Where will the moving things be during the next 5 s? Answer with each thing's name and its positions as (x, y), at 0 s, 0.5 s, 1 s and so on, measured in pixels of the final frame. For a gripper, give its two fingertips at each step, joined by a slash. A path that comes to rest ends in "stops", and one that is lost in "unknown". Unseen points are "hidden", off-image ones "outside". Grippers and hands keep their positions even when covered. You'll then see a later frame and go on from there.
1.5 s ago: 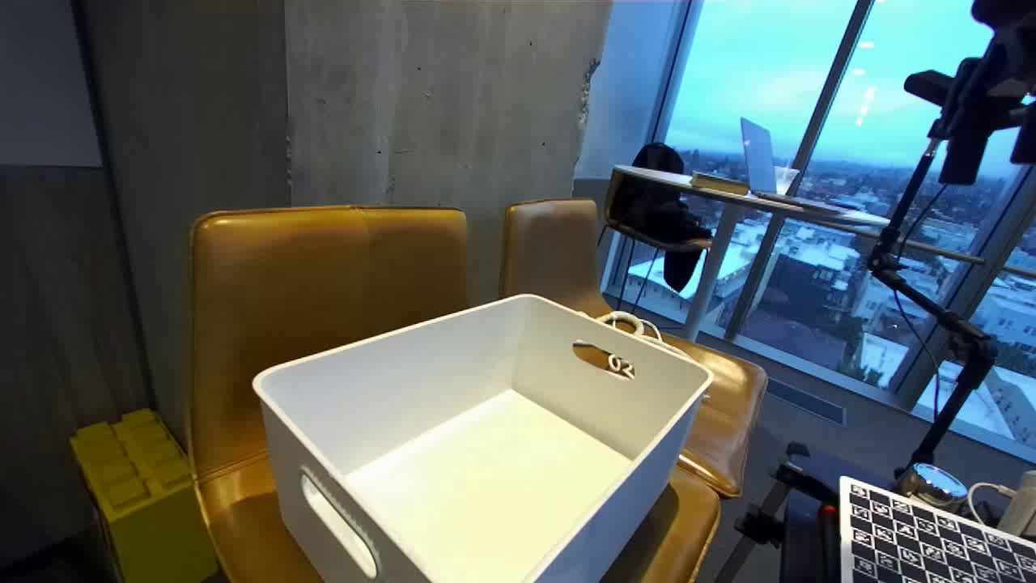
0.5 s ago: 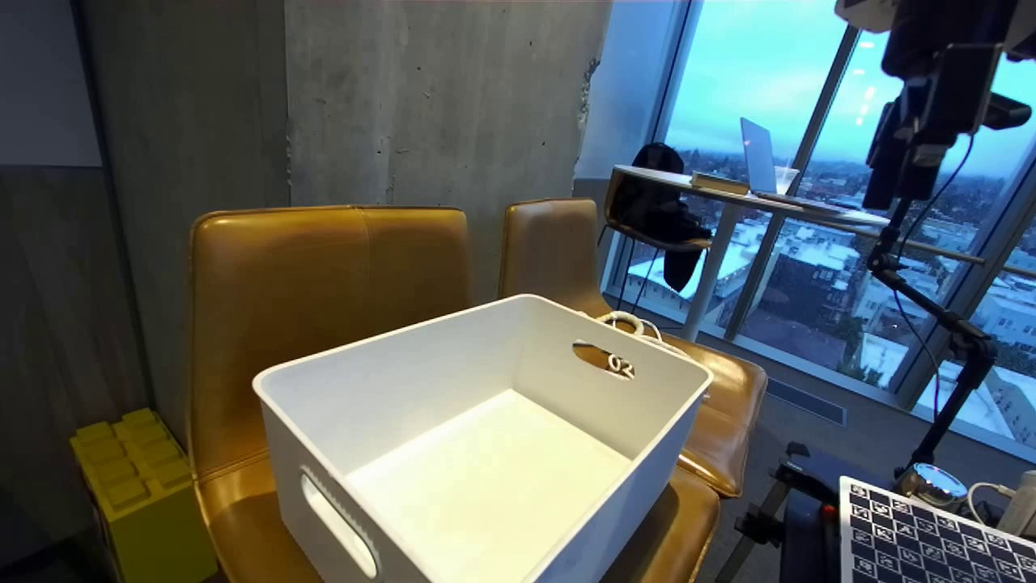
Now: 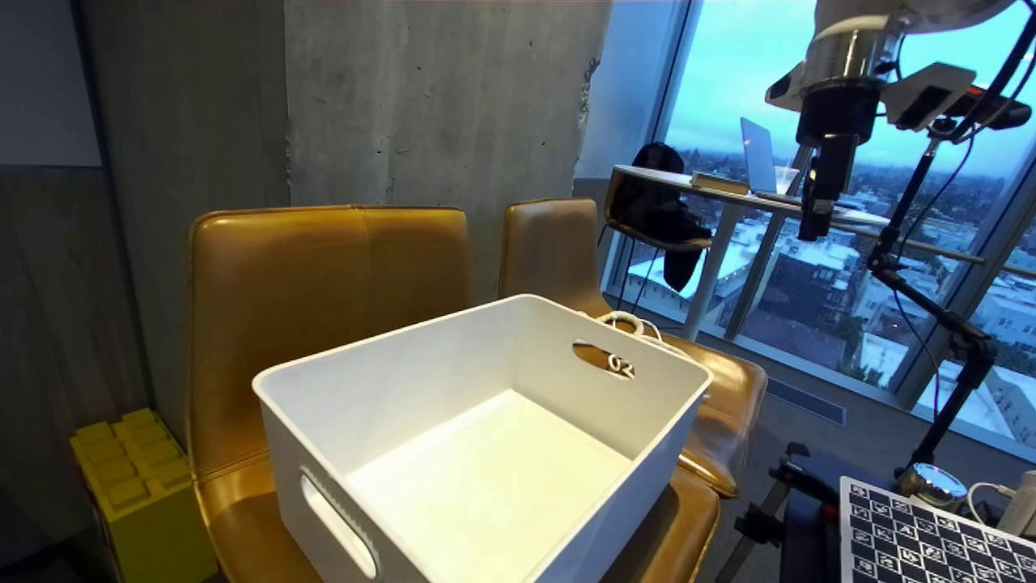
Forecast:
gripper: (810, 240)/(818, 236) (772, 267)/(779, 270) (730, 297)/(737, 311) (701, 325)/(712, 351) (704, 363)/(720, 394) (696, 359)/(711, 390) (705, 360)/(718, 390) (701, 360)/(713, 390) (686, 365)/(699, 395) (685, 379)/(695, 404) (685, 376)/(695, 400)

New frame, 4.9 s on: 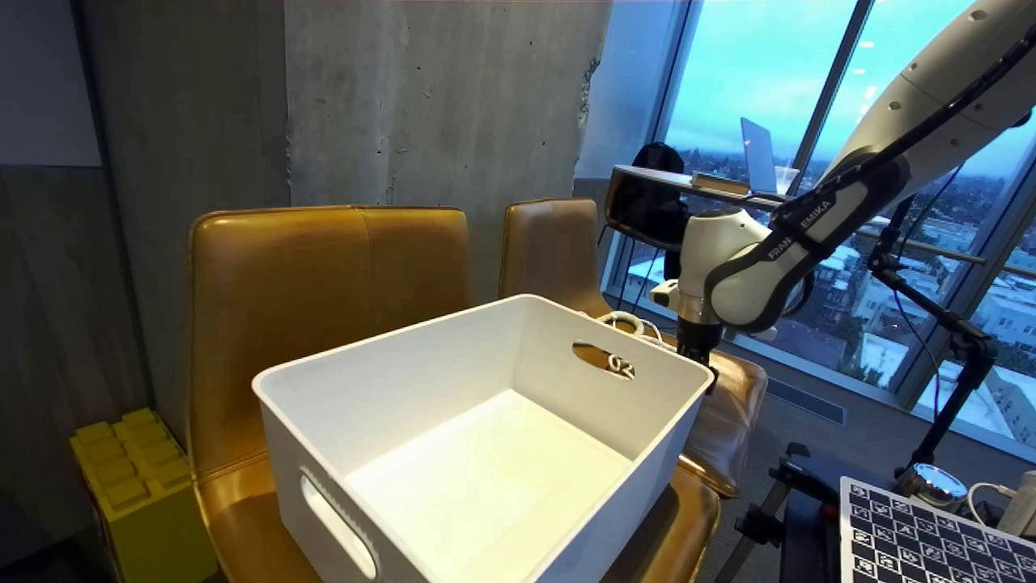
thick twisted white rope: (641, 350) (641, 350) (641, 350) (641, 350) (641, 350) (641, 350) (641, 349) (642, 347) (651, 310) (657, 242) (661, 202)
thin white cord: (636, 353) (636, 353) (636, 353) (636, 353) (636, 353) (636, 353) (636, 353) (636, 353) (637, 341) (636, 311) (633, 289)
gripper: (686, 381)/(695, 402) (684, 365)/(697, 395) (682, 349)/(694, 376) (685, 353)/(696, 381) (685, 365)/(696, 390) (685, 373)/(691, 388) (684, 380)/(686, 385) (678, 372)/(680, 376) (673, 294)/(674, 298) (667, 197)/(668, 200) (671, 127)/(671, 129)

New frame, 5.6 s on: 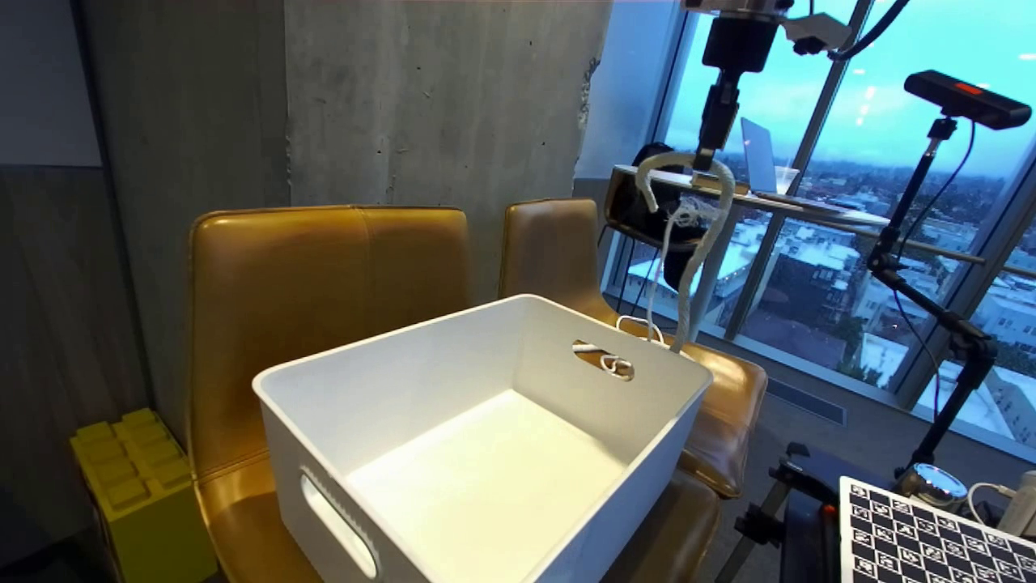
thick twisted white rope: (691, 228) (683, 283) (674, 337) (667, 381) stops
thin white cord: (649, 304) (642, 322) (635, 339) (630, 353) stops
gripper: (700, 168)/(700, 170) (713, 195)/(712, 197) (707, 205)/(705, 210) (710, 251)/(708, 265) (723, 310)/(723, 330) (736, 345)/(737, 371) (732, 352)/(729, 379) (720, 352)/(713, 379) (721, 367)/(712, 394) (720, 379)/(714, 396) (707, 372)/(706, 376)

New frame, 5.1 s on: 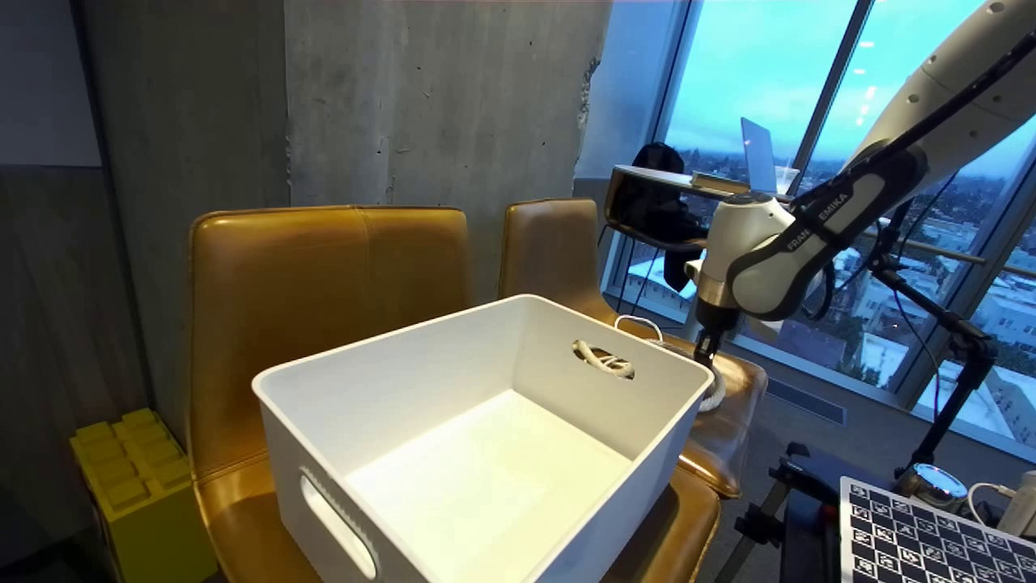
thick twisted white rope: (664, 374) (639, 321) (598, 233) (556, 143) (528, 139) (588, 211) (628, 277) (615, 336) (574, 390) (541, 434) (542, 434)
gripper: (704, 367)/(703, 370) (667, 288)/(665, 291) (626, 173)/(623, 174) (592, 54)/(589, 54) (578, 58)/(575, 58) (635, 112)/(633, 112) (685, 179)/(684, 182) (671, 196)/(669, 198) (652, 203)/(641, 210) (705, 235)/(691, 248) (732, 281)/(720, 297)

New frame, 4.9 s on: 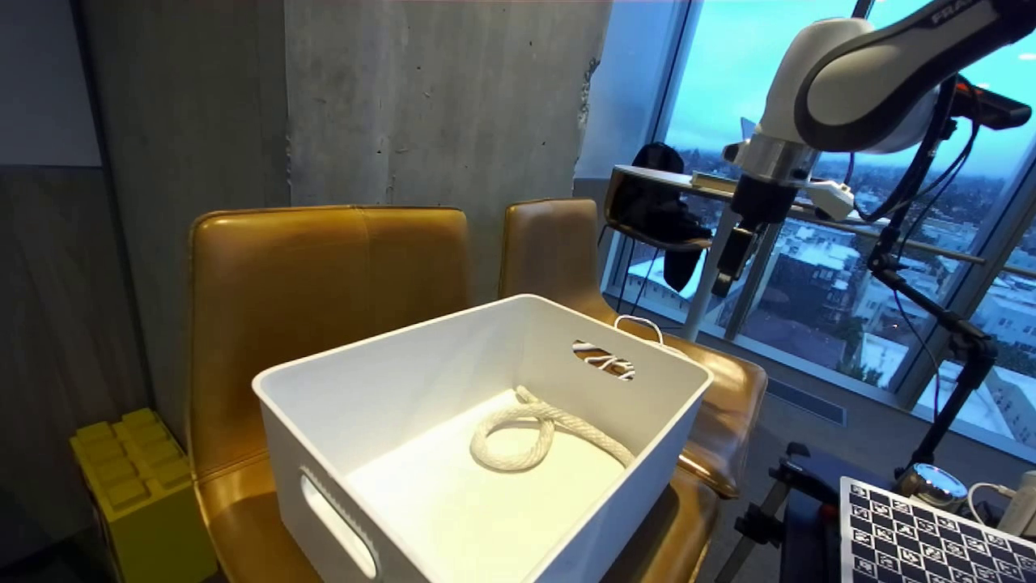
braided white rope with frayed ends: (631, 376) (631, 376) (631, 376) (631, 376) (631, 376) (631, 376) (631, 374) (626, 356) (609, 308) (581, 248) (562, 201)
gripper: (731, 277)/(719, 293) (731, 308)/(716, 325) (731, 326)/(713, 342) (719, 332)/(699, 346) (710, 348)/(689, 363) (706, 358)/(687, 372) (693, 362)/(686, 368) (675, 349)/(673, 351) (638, 277)/(634, 278) (620, 188)/(617, 189) (612, 115)/(609, 115)

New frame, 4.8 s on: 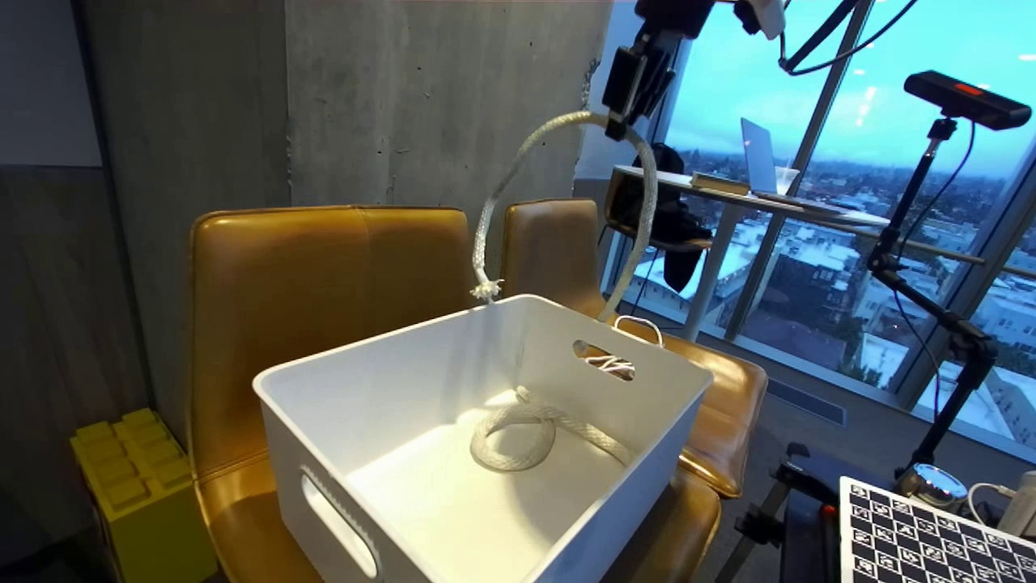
braided white rope with frayed ends: (567, 212) (556, 185) (546, 197) (550, 283) (559, 396) (559, 434) stops
gripper: (615, 143)/(611, 143) (608, 92)/(604, 91) (592, 77)/(588, 76) (614, 156)/(611, 156) (631, 186)/(625, 188) (684, 221)/(671, 231) (725, 273)/(713, 287) (710, 315)/(698, 332) (670, 345)/(658, 364) (648, 371)/(638, 393) (657, 392)/(646, 415)

